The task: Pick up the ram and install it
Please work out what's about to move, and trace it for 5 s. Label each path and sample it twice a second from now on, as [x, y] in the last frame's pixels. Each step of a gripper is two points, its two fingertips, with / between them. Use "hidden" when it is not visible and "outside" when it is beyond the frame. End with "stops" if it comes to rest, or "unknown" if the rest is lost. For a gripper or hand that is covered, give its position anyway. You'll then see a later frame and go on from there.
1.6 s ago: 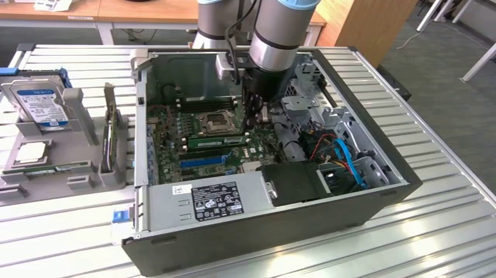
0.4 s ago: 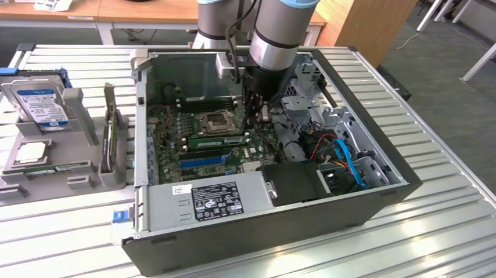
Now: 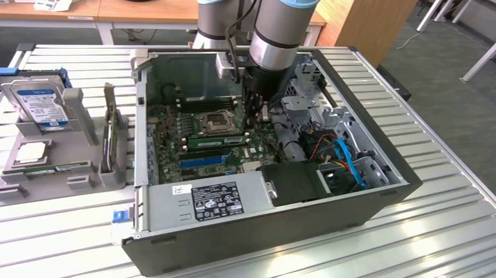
black robot gripper: [246, 128]/[246, 125] [245, 128]/[244, 125] [243, 128]/[242, 125] [241, 129]/[240, 126] [240, 129]/[239, 126] [238, 129]/[237, 126] [237, 129]/[236, 126] [235, 129]/[234, 126] [234, 129]/[233, 126] stops

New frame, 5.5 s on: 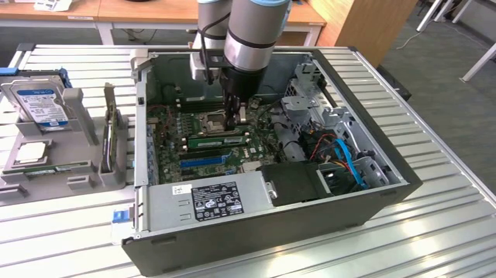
black robot gripper: [229, 130]/[228, 127] [227, 130]/[226, 127] [225, 131]/[224, 128] [223, 131]/[223, 128] [222, 131]/[221, 128] [220, 131]/[219, 128] [215, 132]/[215, 129] [212, 132]/[212, 129] [210, 133]/[210, 129] stops

